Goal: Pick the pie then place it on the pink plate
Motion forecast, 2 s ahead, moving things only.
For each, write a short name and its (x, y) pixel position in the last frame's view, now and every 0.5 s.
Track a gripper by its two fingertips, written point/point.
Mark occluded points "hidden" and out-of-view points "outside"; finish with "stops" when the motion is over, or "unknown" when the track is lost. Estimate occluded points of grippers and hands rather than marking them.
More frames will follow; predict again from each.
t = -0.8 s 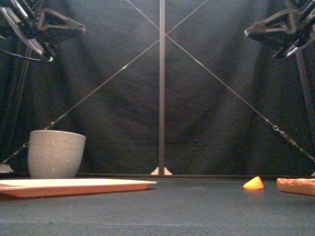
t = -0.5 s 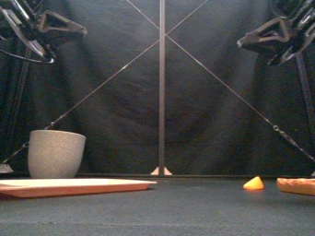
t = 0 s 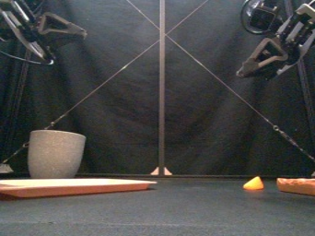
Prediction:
left gripper: (86, 34)/(85, 35) (86, 34)/(85, 36) (86, 34)/(85, 36) (87, 43)/(85, 45) (88, 54)/(86, 56)
right gripper: (237, 73)/(239, 75) (227, 75)/(225, 73) (265, 116)/(261, 114) (288, 138)/(269, 136) (307, 156)/(271, 153)

